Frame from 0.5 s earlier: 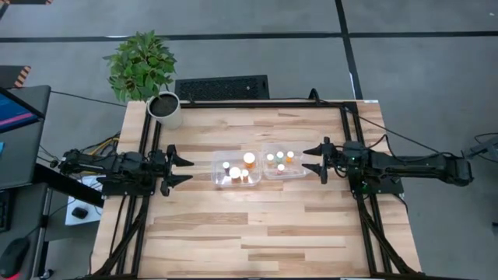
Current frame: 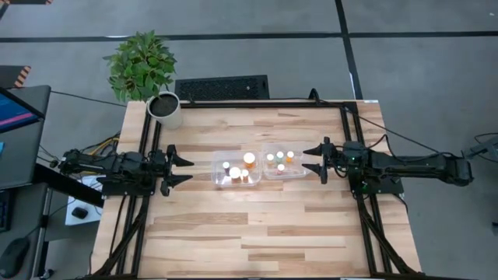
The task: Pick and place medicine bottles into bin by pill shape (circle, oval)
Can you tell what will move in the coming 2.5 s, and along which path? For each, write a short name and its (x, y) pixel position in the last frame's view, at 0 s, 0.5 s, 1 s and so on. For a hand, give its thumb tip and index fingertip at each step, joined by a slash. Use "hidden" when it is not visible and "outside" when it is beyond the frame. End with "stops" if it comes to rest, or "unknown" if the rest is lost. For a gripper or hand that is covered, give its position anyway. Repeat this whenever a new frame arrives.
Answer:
human hand: outside outside (0, 274)/(12, 259) (0, 269)/(10, 255) (0, 265)/(8, 251) (0, 262)/(7, 248)

